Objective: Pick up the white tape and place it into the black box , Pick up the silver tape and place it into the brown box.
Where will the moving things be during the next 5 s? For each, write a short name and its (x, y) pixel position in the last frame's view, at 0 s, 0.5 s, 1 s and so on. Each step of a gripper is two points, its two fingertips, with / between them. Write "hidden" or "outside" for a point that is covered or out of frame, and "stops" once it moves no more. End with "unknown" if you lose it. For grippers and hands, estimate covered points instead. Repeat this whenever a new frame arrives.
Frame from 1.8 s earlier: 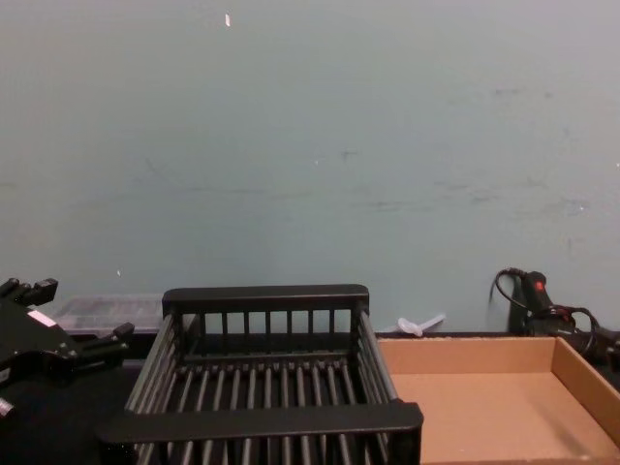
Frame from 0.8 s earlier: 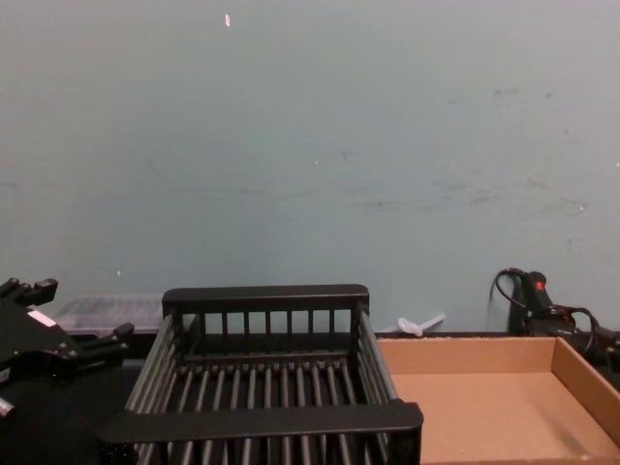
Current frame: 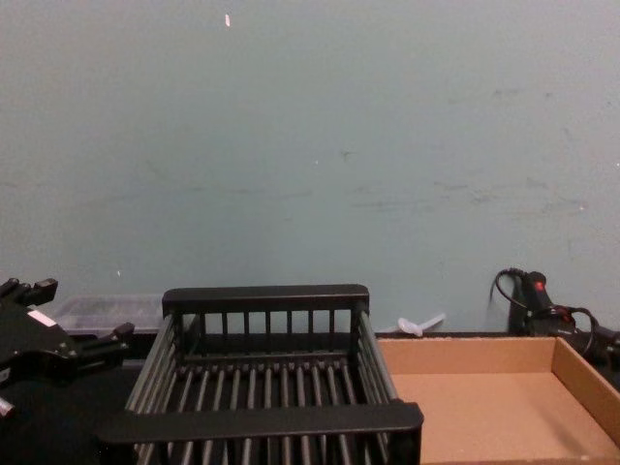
right gripper: (573, 341)/(618, 334) (575, 340)/(618, 334) (593, 341)/(618, 336) (602, 374)/(618, 363) outside outside outside outside outside outside outside

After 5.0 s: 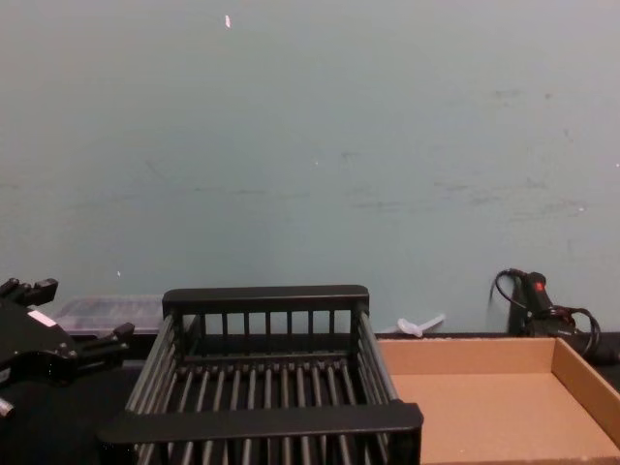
white tape roll: hidden hidden hidden hidden (611, 454) (566, 338) (479, 267) (383, 280) (288, 294) (292, 323) (313, 363)
right gripper: outside outside outside outside outside (596, 311)/(601, 302) (503, 241)/(513, 232) (407, 252)/(417, 243) (311, 264)/(321, 254) (307, 283)/(319, 272) (298, 287)/(327, 264)

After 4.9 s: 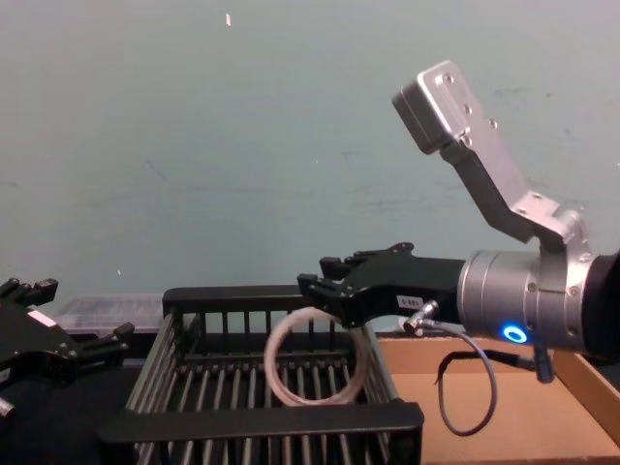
white tape roll: (316, 359) (304, 379) stops
right gripper: (301, 284)/(324, 266) (283, 300)/(343, 254) (358, 304)/(419, 257) (433, 308)/(495, 261) outside outside outside outside outside outside outside

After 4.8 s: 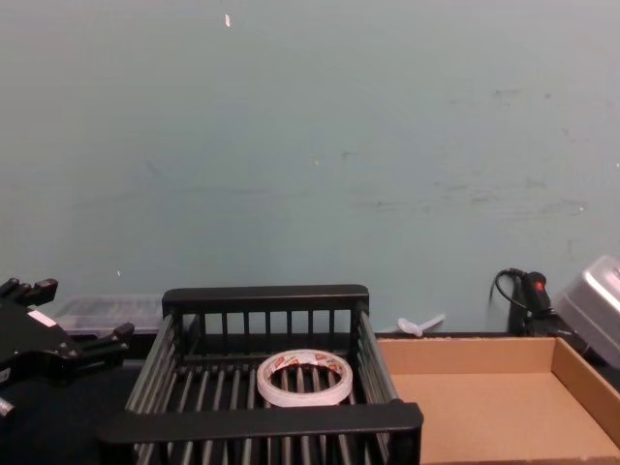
silver tape roll: hidden hidden (512, 376) (489, 361) (465, 346) (469, 368) (474, 391) stops
right gripper: outside outside (513, 354)/(530, 337) (492, 341)/(509, 329) (470, 329)/(487, 322) (461, 335)/(493, 322) (453, 341)/(499, 322) (445, 344)/(506, 321) (454, 314)/(518, 291) (484, 332)/(554, 305) (519, 364)/(595, 333)

